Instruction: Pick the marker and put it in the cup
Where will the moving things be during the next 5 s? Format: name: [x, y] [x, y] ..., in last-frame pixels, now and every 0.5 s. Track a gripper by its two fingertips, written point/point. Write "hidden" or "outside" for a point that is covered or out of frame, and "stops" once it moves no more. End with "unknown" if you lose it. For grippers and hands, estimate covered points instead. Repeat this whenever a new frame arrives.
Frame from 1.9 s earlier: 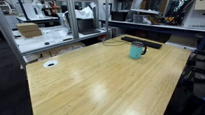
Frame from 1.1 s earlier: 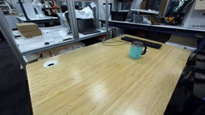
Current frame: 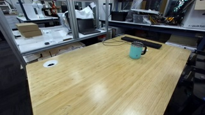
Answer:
black robot gripper: outside outside outside outside outside outside outside [148, 7]/[160, 7] [147, 20]/[158, 22] [146, 22]/[157, 24] [146, 24]/[156, 26]

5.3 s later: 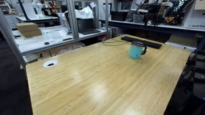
black and white marker: [143, 51] [143, 51] [143, 51] [143, 51] [143, 51] [143, 51] [143, 51] [143, 50] [143, 45] [149, 33] [150, 32]
black robot gripper: [145, 26]/[156, 27] [144, 31]/[154, 33] [143, 37]/[152, 39] [142, 42]/[150, 44] [141, 46]/[149, 48] [140, 49]/[148, 51] [142, 50]/[146, 51] [144, 49]/[145, 50] [144, 44]/[146, 45] [151, 31]/[153, 32] [153, 28]/[155, 29]

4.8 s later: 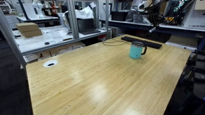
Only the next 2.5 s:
black and white marker: [151, 31] [147, 34] [142, 38] [139, 43] [137, 47] [136, 48]
black robot gripper: [154, 27]/[156, 28] [150, 30]/[152, 31] [145, 34]/[147, 36] [141, 38]/[145, 39] [139, 38]/[146, 40] [136, 34]/[147, 36]

